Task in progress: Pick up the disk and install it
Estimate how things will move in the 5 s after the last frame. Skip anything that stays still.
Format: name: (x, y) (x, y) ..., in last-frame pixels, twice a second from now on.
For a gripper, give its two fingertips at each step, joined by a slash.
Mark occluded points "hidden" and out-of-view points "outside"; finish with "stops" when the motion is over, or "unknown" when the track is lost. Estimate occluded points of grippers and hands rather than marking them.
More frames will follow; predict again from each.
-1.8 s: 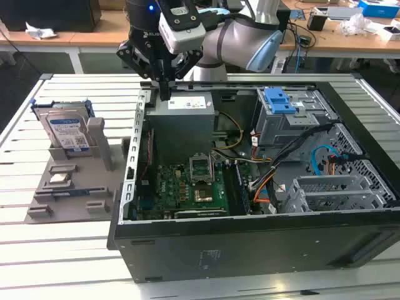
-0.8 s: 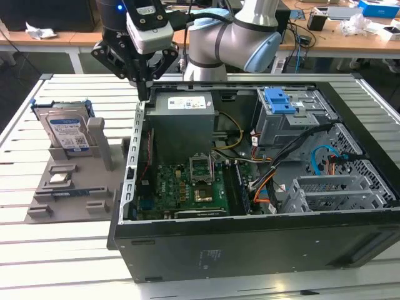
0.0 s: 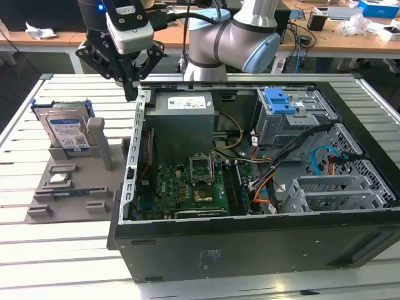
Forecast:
gripper: (136, 98)/(136, 98) (130, 99)/(130, 99) (124, 99)/(124, 99) (119, 99)/(118, 99) (110, 99)/(110, 99) (103, 99)/(103, 99) (98, 99)/(97, 99) (90, 99)/(90, 99) (84, 99)/(84, 99) (78, 99)/(78, 99) (71, 99)/(71, 99)

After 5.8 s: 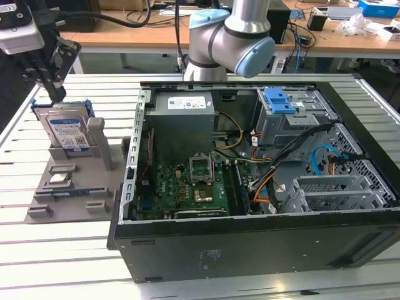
gripper: (62, 99)/(62, 99) (58, 100)/(57, 100) (53, 100)/(52, 100) (48, 100)/(48, 100) (44, 100)/(43, 100) (40, 100)/(39, 100) (36, 100)/(35, 100) (35, 98)/(35, 98) (28, 97)/(28, 97) (24, 95)/(24, 95) (24, 94)/(23, 94)

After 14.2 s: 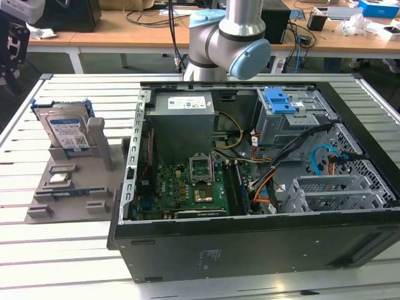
gripper: (18, 93)/(18, 94) (17, 94)/(17, 94) (17, 94)/(17, 94) (17, 94)/(17, 94) (16, 94)/(16, 94) (16, 94)/(16, 94) (16, 94)/(15, 94) (16, 94)/(16, 94) (17, 93)/(15, 95) (20, 90)/(11, 99) (23, 83)/(6, 102)

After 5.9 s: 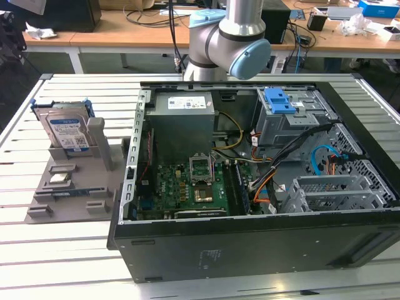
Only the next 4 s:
gripper: (24, 81)/(4, 103) (26, 78)/(7, 99) (28, 76)/(9, 96) (29, 74)/(10, 94) (30, 73)/(12, 93) (32, 74)/(14, 94) (33, 77)/(16, 97) (35, 80)/(18, 100) (38, 83)/(22, 102)

